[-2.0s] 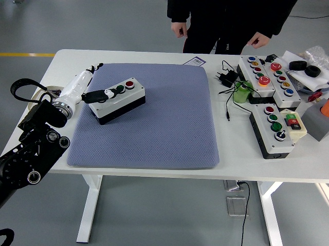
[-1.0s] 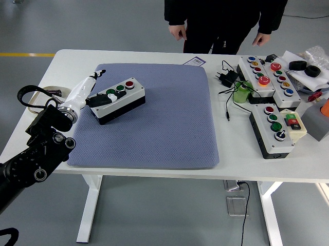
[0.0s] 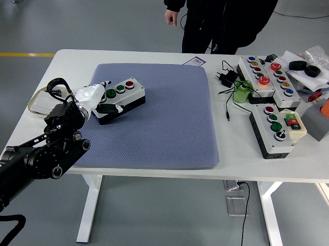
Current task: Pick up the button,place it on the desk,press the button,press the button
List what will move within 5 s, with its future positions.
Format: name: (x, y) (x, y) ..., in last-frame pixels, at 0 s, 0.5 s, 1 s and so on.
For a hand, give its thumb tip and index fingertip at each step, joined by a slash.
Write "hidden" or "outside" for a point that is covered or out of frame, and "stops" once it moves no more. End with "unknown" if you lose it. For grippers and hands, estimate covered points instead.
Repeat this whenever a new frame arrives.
grey four-button control box: (117, 101) (117, 101) (118, 101) (126, 98) (142, 100) (159, 114) (159, 122) stops
white five-fingered robot hand: (124, 107)/(111, 82) (123, 110)/(110, 81) (120, 114)/(111, 85) (125, 112)/(119, 83) (137, 115)/(137, 84) (149, 128)/(160, 96) (149, 136)/(161, 105) (147, 135)/(157, 100) (151, 116)/(149, 76) (151, 78)/(142, 47) (164, 104)/(167, 88)
human hand on the left: (175, 26)/(170, 24) (171, 18)/(167, 16) outside outside outside outside outside outside outside outside outside
human hand on the right: outside outside outside outside outside outside outside outside outside (206, 7)/(209, 11) (248, 45)/(252, 47)

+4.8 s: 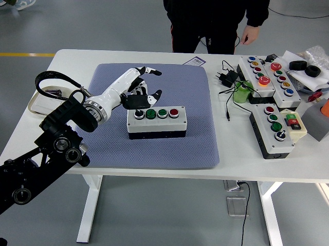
white five-fingered robot hand: (160, 91)/(161, 74) (169, 122)/(174, 110) (166, 122)/(172, 110) (159, 123)/(166, 111) (155, 126)/(163, 113) (154, 128)/(162, 114) (159, 121)/(167, 106) (169, 118)/(176, 102) (169, 125)/(177, 110) (167, 125)/(174, 111) (167, 126)/(174, 112)
human hand on the left: outside (244, 2)/(242, 9) (251, 10)/(248, 18) (248, 14)/(244, 22) (247, 15)/(243, 23) (248, 14)/(244, 22) (247, 13)/(244, 22) (246, 13)/(242, 21) stops
human hand on the right: (242, 43)/(245, 45) (257, 49)/(262, 51) (263, 50)/(267, 51) (263, 53)/(267, 55) (262, 54)/(266, 56) stops

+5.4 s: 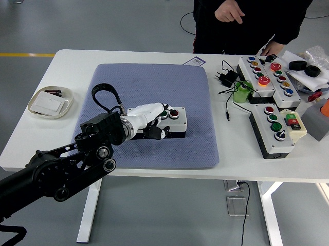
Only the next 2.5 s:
grey four-button control box: (157, 123) (157, 123) (156, 122) (156, 121) (147, 115) (116, 96)
white five-fingered robot hand: (169, 127)/(175, 113) (168, 118)/(173, 102) (127, 60)/(131, 52) (48, 16)/(58, 19) (12, 43)/(30, 48) (22, 49)/(40, 53)
human hand on the left: (244, 15)/(241, 24) (246, 15)/(243, 23) (242, 17)/(239, 25) (212, 22)/(210, 29) (167, 27)/(165, 33) (162, 27)/(160, 33)
human hand on the right: (261, 54)/(266, 56) (262, 54)/(266, 56) (255, 43)/(258, 49) (220, 51)/(221, 65) (166, 93)/(169, 114) (132, 73)/(138, 90)

